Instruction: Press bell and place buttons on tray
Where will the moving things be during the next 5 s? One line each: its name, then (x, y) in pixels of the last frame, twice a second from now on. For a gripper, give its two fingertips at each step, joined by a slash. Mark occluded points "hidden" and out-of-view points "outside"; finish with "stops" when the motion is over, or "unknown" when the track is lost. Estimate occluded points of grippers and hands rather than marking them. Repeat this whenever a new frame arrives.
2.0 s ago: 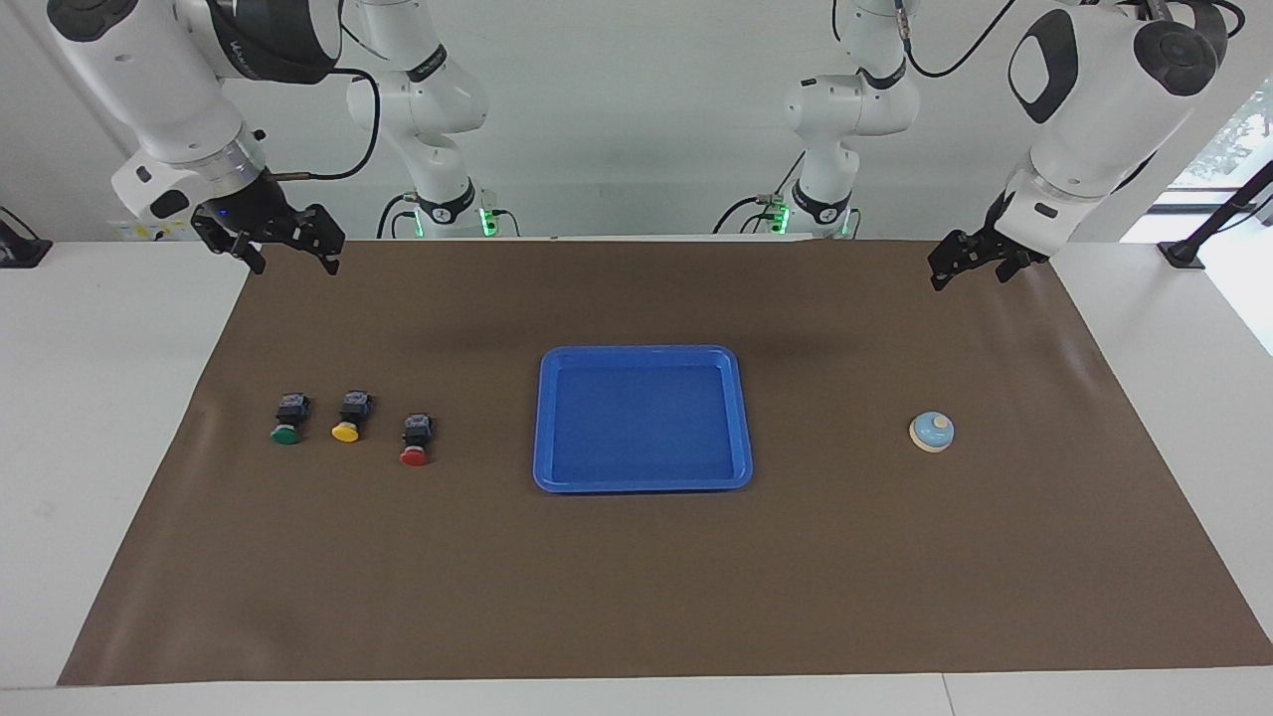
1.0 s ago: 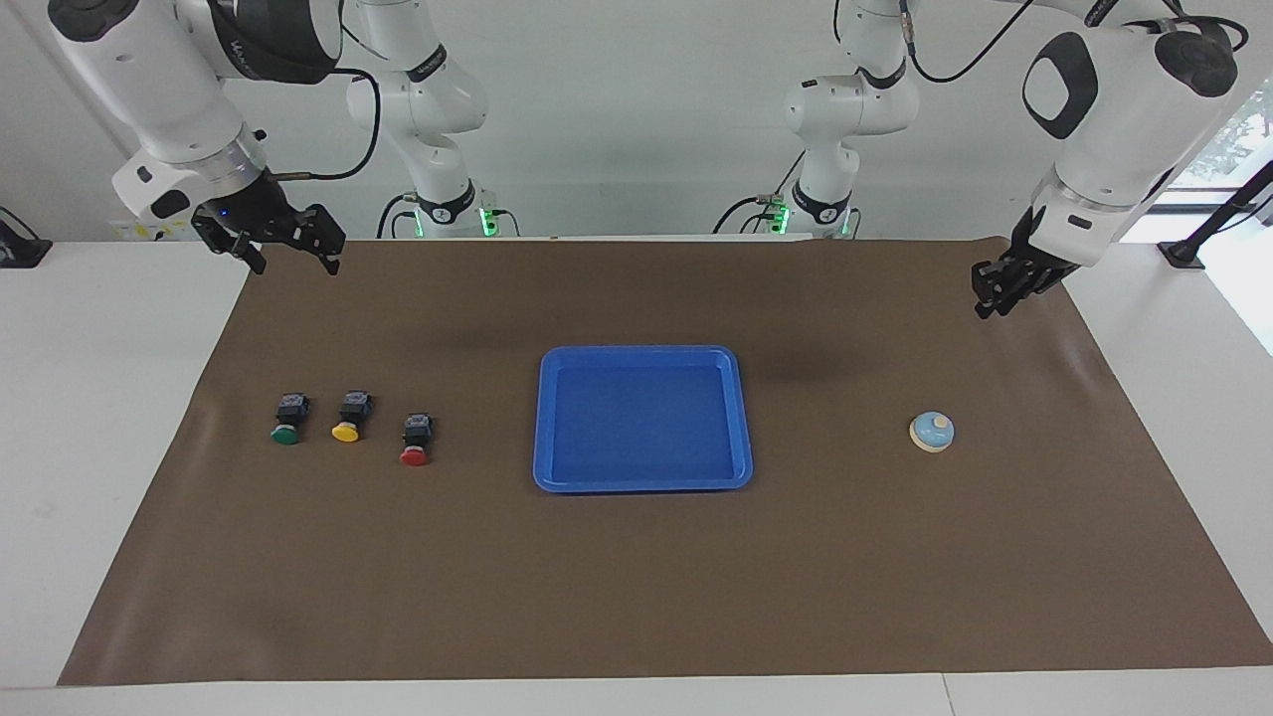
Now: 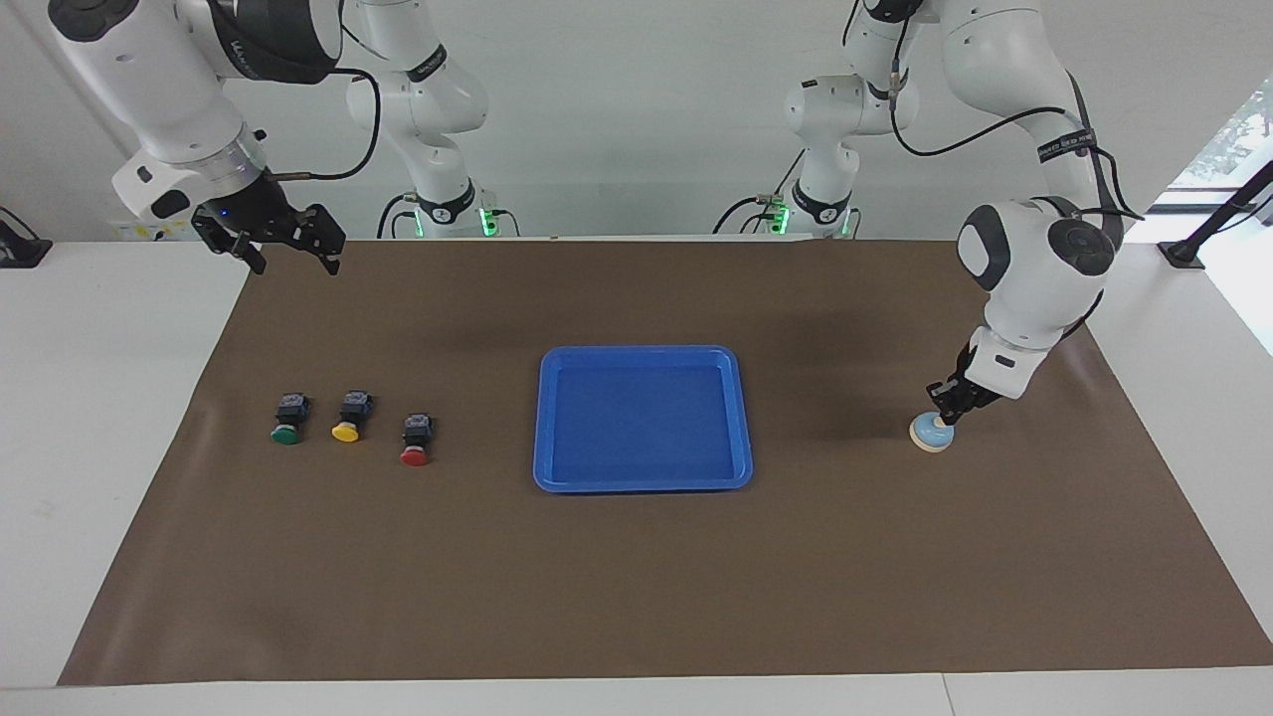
robot's left gripper: (954, 418)/(954, 418) (950, 419)/(950, 419) (944, 424)/(945, 424) (958, 388)/(971, 385) (948, 313)/(1005, 303) (951, 299)/(1009, 288) (959, 311)/(1019, 299) (957, 301)/(1017, 290) (959, 300)/(1018, 289) stops
robot's right gripper: (262, 267)/(331, 268) (262, 267)/(331, 268) (262, 267)/(331, 268) (262, 267)/(331, 268) (262, 267)/(331, 268) (262, 265)/(331, 267) (255, 264)/(323, 265) (218, 306)/(286, 305) (202, 393)/(266, 389) (227, 430)/(287, 426) (248, 430)/(304, 426)

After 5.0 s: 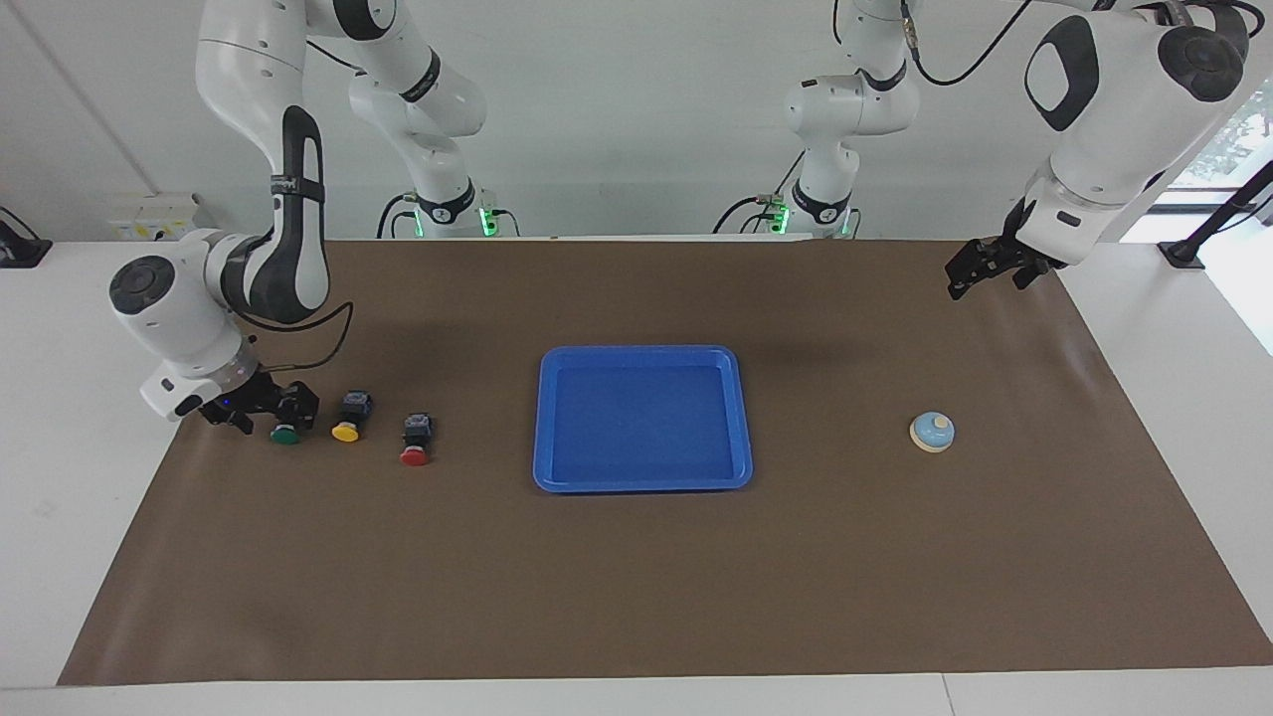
green push button: (290, 418) (290, 418) (287, 416) (327, 403) (439, 376) (543, 383) (575, 405) (580, 421) (585, 434) stops
robot's right gripper: (249, 430)/(305, 425) (256, 419)/(308, 416) (273, 427)/(298, 426) (279, 407)/(305, 407) (429, 377)/(456, 379) (529, 384)/(555, 384) (564, 410)/(589, 412) (566, 431)/(590, 433) (544, 420)/(599, 427) (400, 420)/(462, 424) (330, 422)/(386, 428)

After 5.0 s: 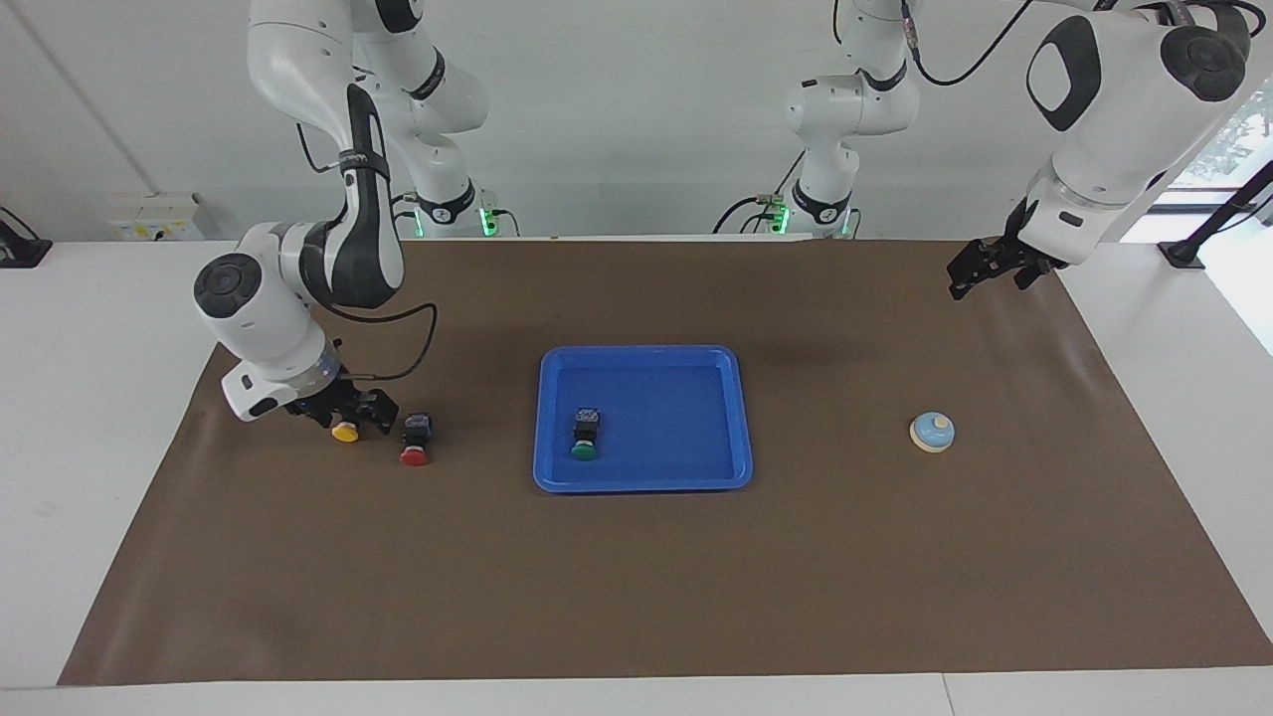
yellow push button: (350, 416) (350, 416) (351, 417) (356, 422) (435, 423) (592, 424) (625, 430) (634, 443) stops
robot's right gripper: (328, 424)/(384, 430) (323, 412)/(374, 420) (337, 414)/(383, 421) (347, 422)/(369, 425) (406, 422)/(430, 425) (584, 421)/(609, 425) (616, 426)/(640, 429) (613, 431)/(656, 437) (538, 439)/(596, 449) (379, 443)/(439, 451) (372, 440)/(426, 452)

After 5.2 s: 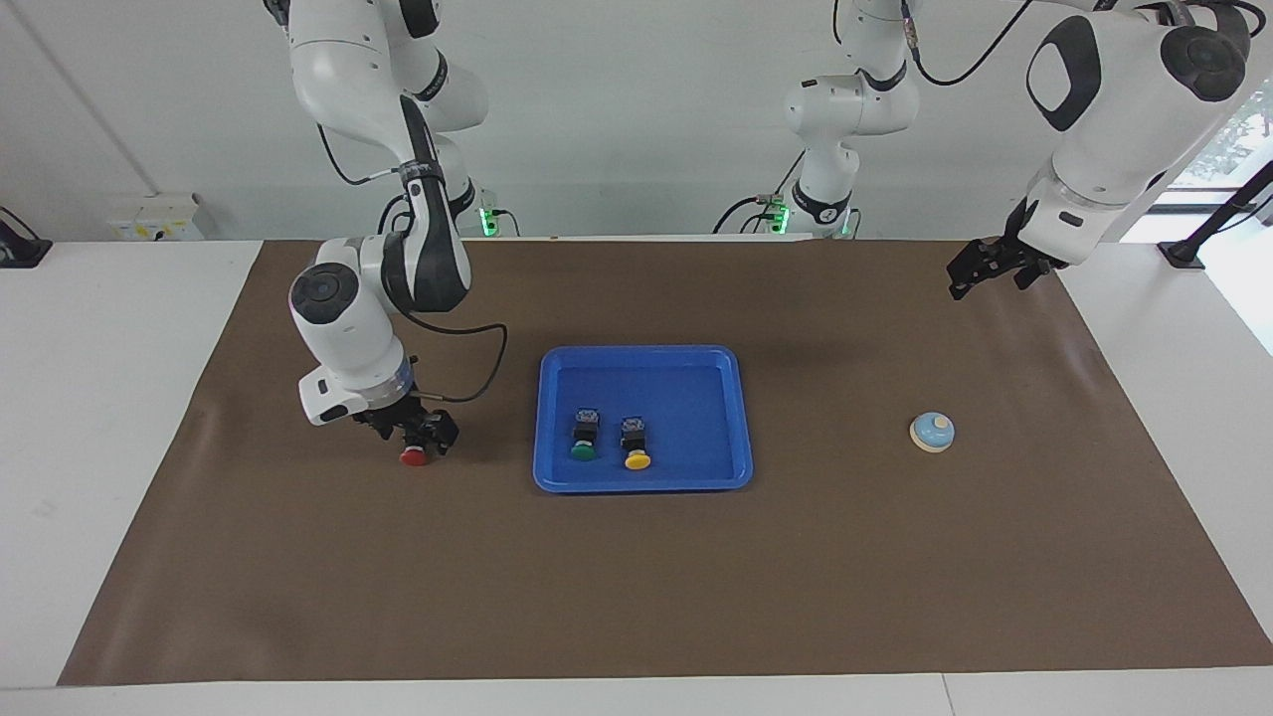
red push button: (416, 440) (416, 440) (431, 440) (424, 440) (495, 415) (607, 400) (661, 402) (671, 414) stops
robot's right gripper: (388, 436)/(440, 451) (396, 442)/(446, 456) (406, 448)/(445, 457) (414, 454)/(437, 460) (482, 429)/(506, 433) (618, 410)/(642, 416) (655, 413)/(678, 419) (665, 428)/(688, 435) (624, 419)/(682, 436) (438, 373)/(508, 381) (297, 286)/(372, 287)

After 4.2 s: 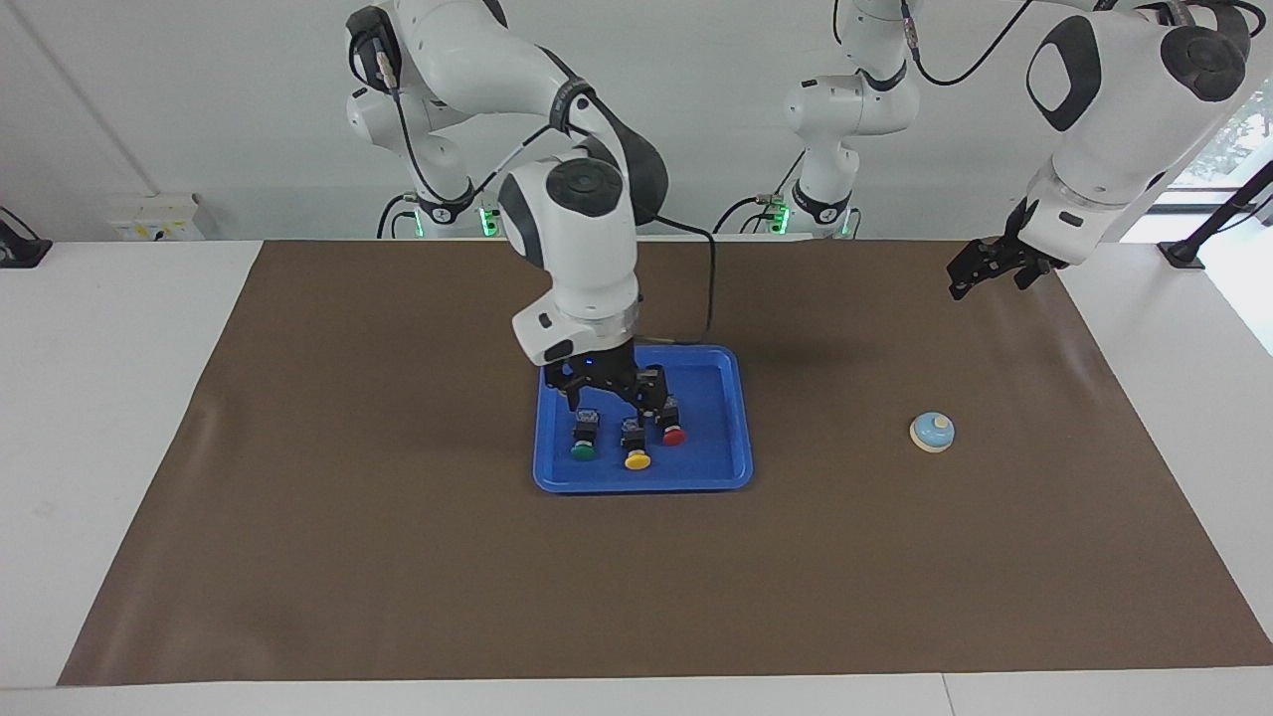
robot's left gripper: (962, 291)/(1023, 280) (962, 291)/(1023, 280) (962, 291)/(1023, 280) (962, 291)/(1023, 280) (989, 323)/(1014, 318) (984, 381)/(984, 381) (959, 415)/(959, 415) (946, 419)/(946, 419) (948, 398)/(965, 394) (928, 339)/(984, 327) (932, 306)/(988, 295)
robot's right gripper: (577, 408)/(640, 423) (362, 332)/(434, 337) (291, 277)/(365, 278) (273, 270)/(347, 273) stops

